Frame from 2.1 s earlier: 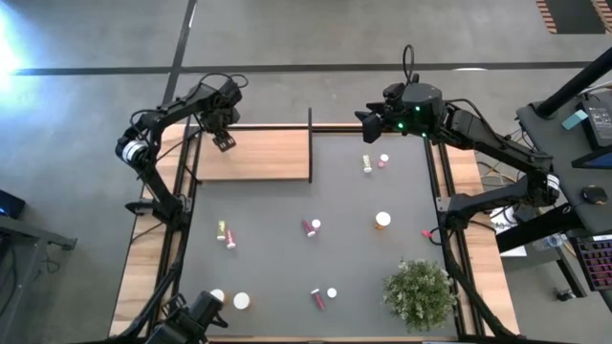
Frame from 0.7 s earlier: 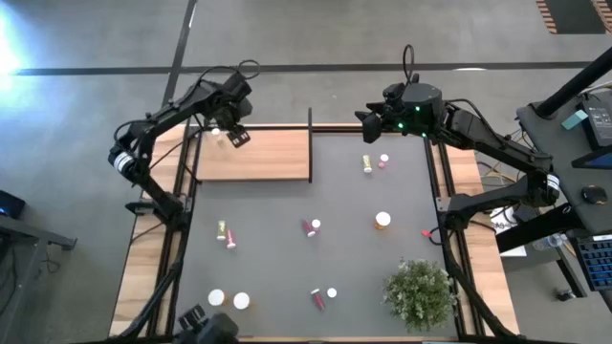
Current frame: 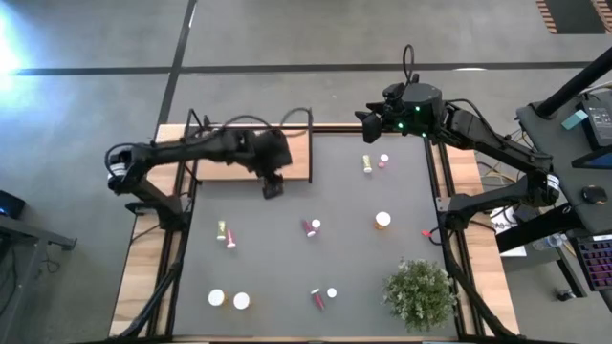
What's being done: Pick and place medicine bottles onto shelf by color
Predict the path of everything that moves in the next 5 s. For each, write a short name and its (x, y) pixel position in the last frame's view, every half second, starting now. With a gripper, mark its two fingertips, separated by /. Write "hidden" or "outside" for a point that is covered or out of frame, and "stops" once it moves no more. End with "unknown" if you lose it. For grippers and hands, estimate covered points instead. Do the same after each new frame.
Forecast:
pink bottle with white cap: (316, 226) (316, 226) (316, 226) (316, 226) (316, 226) (316, 225) (316, 222) (300, 200) (275, 170) hidden hidden
robot's left gripper: (282, 169)/(285, 181) (302, 192)/(305, 204) (316, 211)/(317, 223) (319, 220)/(320, 233) (323, 217)/(325, 228) (318, 217)/(321, 228) (320, 219)/(321, 224) (303, 195)/(306, 201) (271, 161)/(277, 165) (254, 147)/(261, 149) (240, 135)/(247, 136)

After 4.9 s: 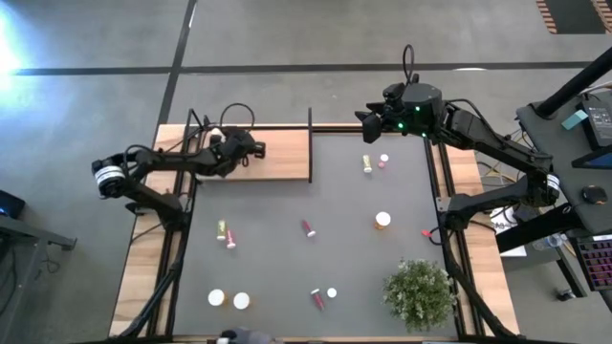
robot's left gripper: (242, 136)/(248, 137) (237, 134)/(243, 134) (235, 133)/(242, 134) (234, 134)/(242, 134) (233, 128)/(244, 129) (241, 119)/(252, 124) (273, 159)/(281, 169) (288, 188)/(296, 199) (263, 245)/(275, 251) (214, 282)/(232, 285) (208, 297)/(225, 300)

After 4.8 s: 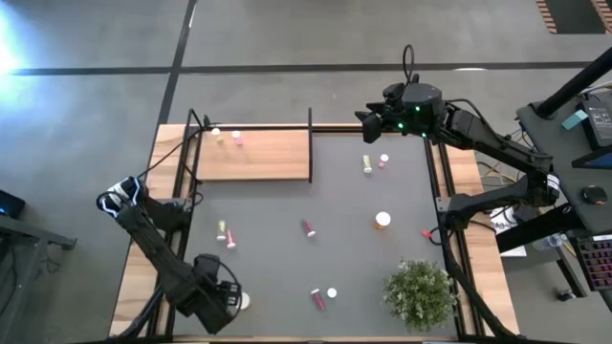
orange bottle with white cap: hidden hidden hidden hidden (254, 242) (266, 200) (266, 166) (261, 148) (256, 141) stops
robot's left gripper: (202, 289)/(220, 292) (210, 296)/(227, 299) (215, 298)/(230, 301) (222, 289)/(234, 291) (247, 244)/(258, 248) (266, 193)/(275, 199) (260, 158)/(267, 166) (257, 143)/(264, 150) (251, 134)/(258, 141) stops

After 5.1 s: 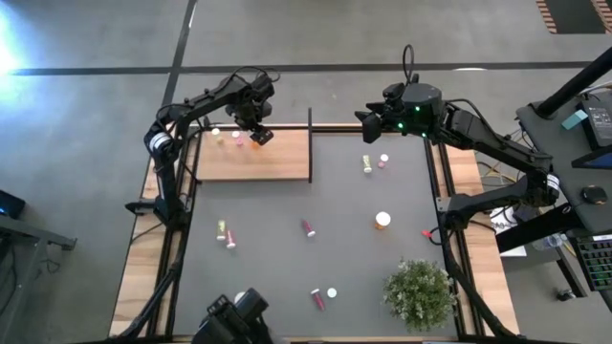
robot's left gripper: (251, 133)/(258, 140) (253, 134)/(260, 141) (253, 134)/(261, 141) (253, 126)/(262, 134) (262, 113)/(271, 121) (285, 143)/(292, 155) (291, 170)/(301, 180) (288, 209)/(299, 219) (270, 241)/(280, 254) (248, 257)/(257, 272) (241, 264)/(249, 280)
robot's right gripper: (356, 113)/(366, 106) (356, 113)/(366, 106) (356, 113)/(366, 106) (356, 113)/(366, 106) (356, 113)/(366, 106) (356, 113)/(366, 106) (353, 112)/(363, 104) (342, 196)/(344, 186) (322, 253)/(322, 241) (334, 294)/(337, 279) (331, 303)/(329, 286)

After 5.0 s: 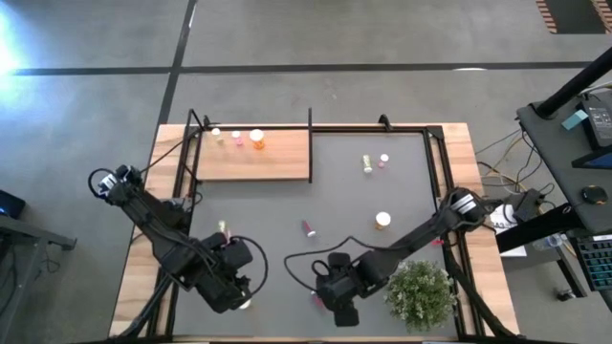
robot's left gripper: (241, 264)/(249, 280) (241, 264)/(248, 280) (240, 264)/(248, 280) (238, 266)/(245, 282) (234, 264)/(241, 280) (230, 248)/(238, 262) (232, 208)/(244, 218) (235, 191)/(248, 199) (232, 176)/(244, 185) (228, 166)/(241, 175) (228, 168)/(240, 178)
robot's right gripper: (331, 303)/(329, 286) (330, 301)/(328, 285) (330, 300)/(328, 286) (329, 297)/(328, 289) (308, 268)/(308, 260) (286, 199)/(288, 192) (289, 162)/(293, 157) (281, 154)/(284, 148) (285, 152)/(288, 146) (277, 162)/(280, 156) (278, 166)/(281, 160)

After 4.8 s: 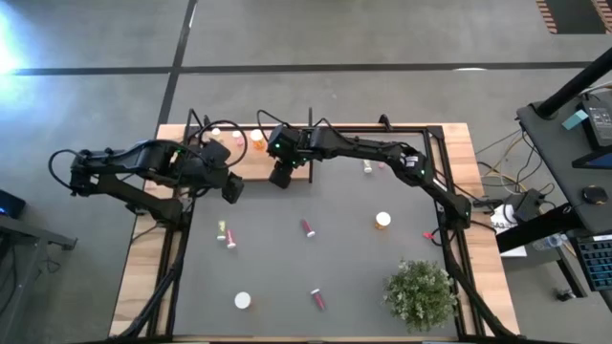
robot's left gripper: (228, 168)/(241, 177) (228, 168)/(240, 178) (228, 169)/(240, 179) (229, 169)/(240, 179) (229, 169)/(240, 179) (229, 170)/(240, 180) (229, 170)/(240, 180) (230, 171)/(241, 181) (231, 171)/(243, 181) (234, 171)/(246, 181) (255, 176)/(263, 190)
robot's right gripper: (278, 165)/(281, 159) (276, 168)/(279, 162) (275, 171)/(278, 164) (277, 171)/(279, 165) (275, 171)/(278, 164) (278, 171)/(281, 165) (278, 188)/(280, 182) (280, 200)/(282, 194) (280, 200)/(283, 193) (279, 196)/(284, 183) (317, 183)/(320, 169)

